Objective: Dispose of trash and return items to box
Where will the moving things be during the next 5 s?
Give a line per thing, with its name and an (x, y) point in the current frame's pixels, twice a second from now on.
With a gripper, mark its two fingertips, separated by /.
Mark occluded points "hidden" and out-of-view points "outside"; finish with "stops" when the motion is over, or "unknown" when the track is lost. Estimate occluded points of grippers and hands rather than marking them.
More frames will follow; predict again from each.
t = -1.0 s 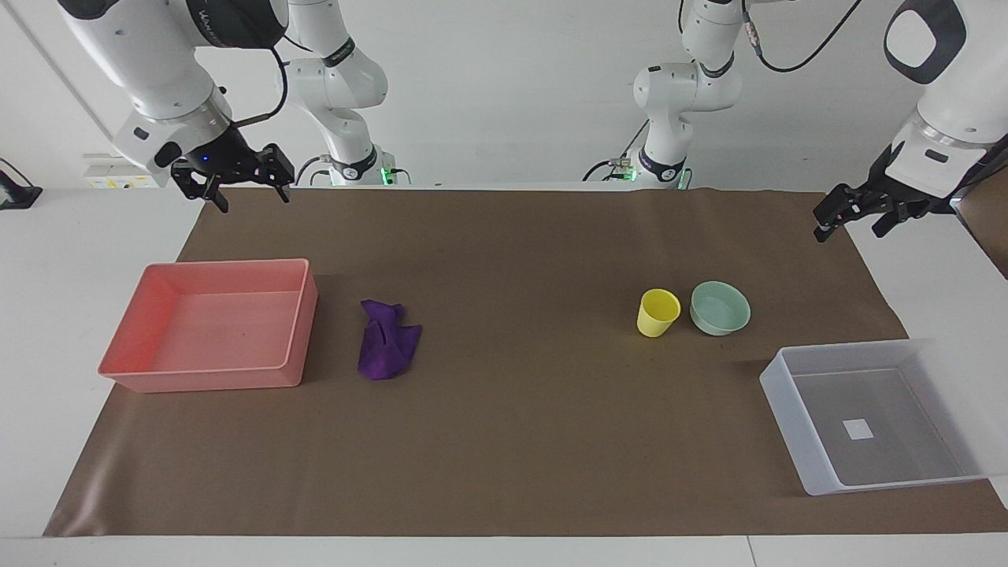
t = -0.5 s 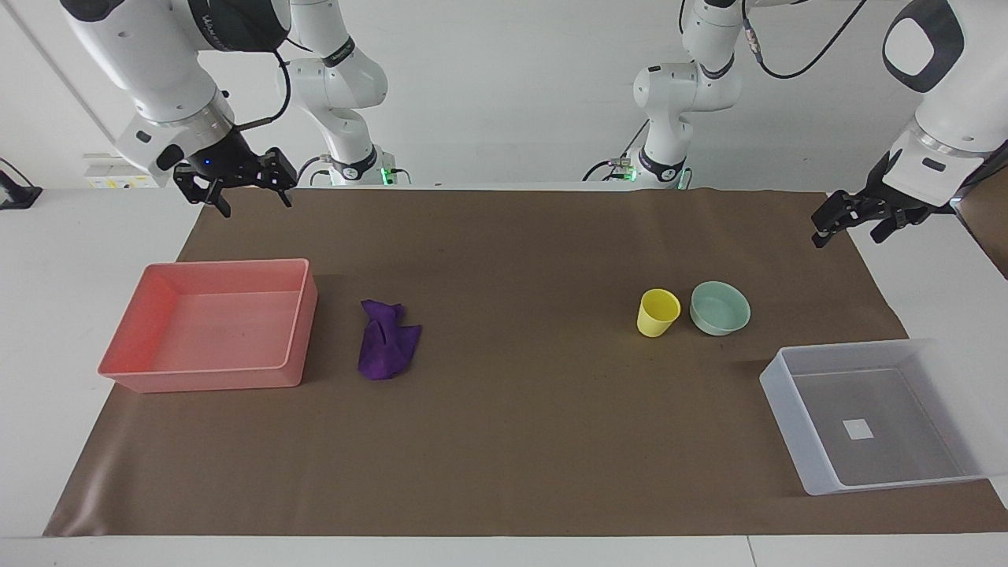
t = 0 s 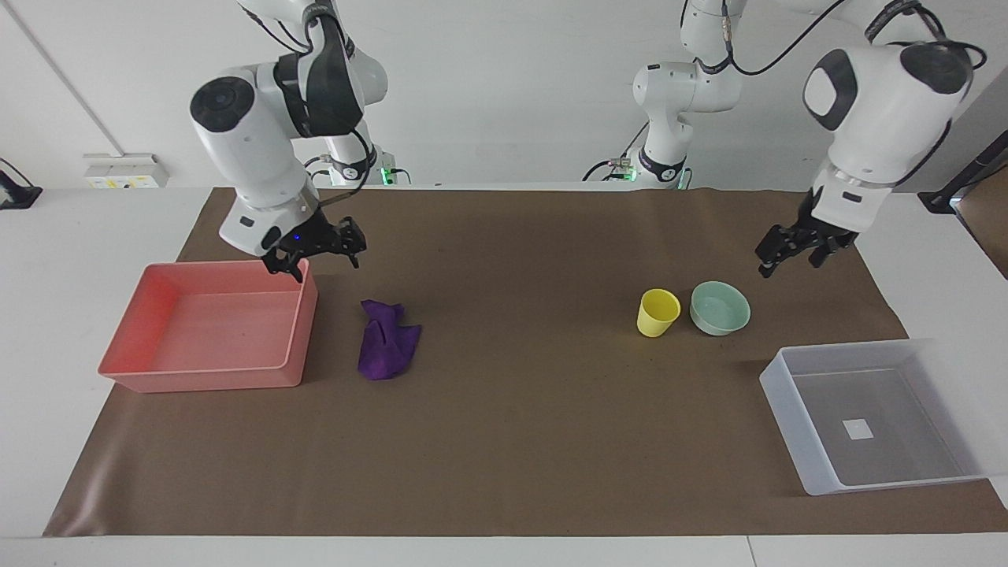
purple cloth: (387, 340) (387, 340) (385, 346) (383, 352) (354, 332) (285, 281) (226, 275) (244, 309) (256, 324) stops
mint green bowl: (720, 307) (720, 307) (720, 307) (720, 307) (752, 318) (833, 344) (867, 426) (861, 434) (855, 429) stops
robot's left gripper: (762, 276)/(807, 266) (699, 308)/(738, 298) (729, 315)/(766, 305) (728, 323)/(750, 318) (766, 298)/(767, 298) (848, 325)/(849, 325) (888, 425)/(889, 425) (875, 426)/(876, 426) (863, 425)/(876, 417) (843, 369)/(880, 355) (673, 318)/(715, 313)
robot's right gripper: (305, 283)/(356, 270) (346, 338)/(390, 325) (368, 350)/(385, 345) (375, 350)/(379, 349) (357, 330)/(362, 329) (282, 274)/(287, 273) (204, 265)/(210, 265) (236, 310)/(241, 310) (231, 318)/(253, 314) (210, 313)/(258, 304) (229, 287)/(280, 280)

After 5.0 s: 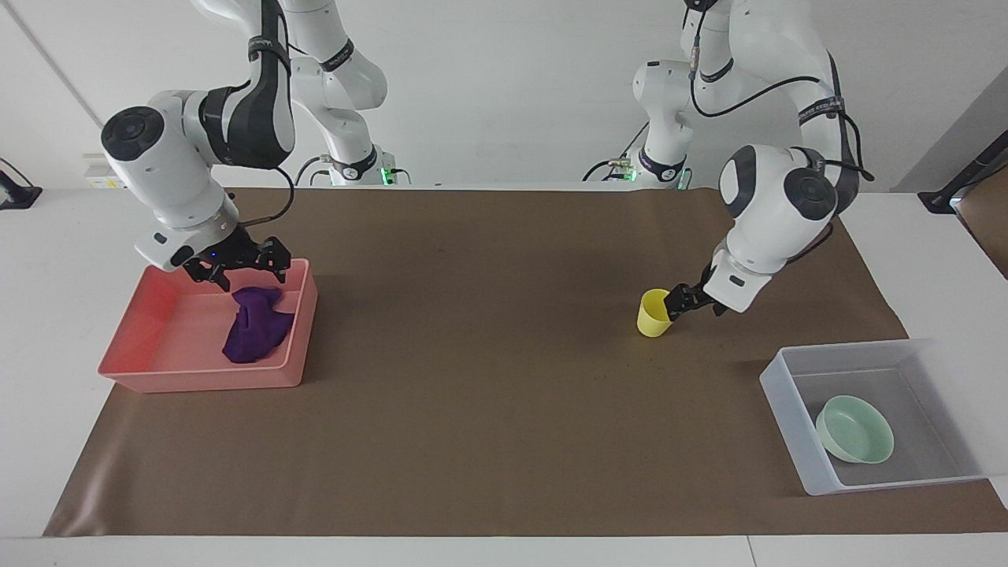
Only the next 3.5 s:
yellow cup: (658, 312) (658, 312) (661, 309) (735, 303) (851, 357) (871, 416) (873, 430) (873, 428)
robot's left gripper: (673, 318)/(715, 313) (662, 303)/(690, 300) (676, 307)/(678, 306) (765, 293)/(766, 293) (890, 367)/(892, 366) (885, 404)/(887, 404) (874, 426)/(895, 414) (849, 352)/(889, 339)
robot's right gripper: (229, 287)/(280, 280) (214, 243)/(269, 236) (222, 199)/(279, 193) stops

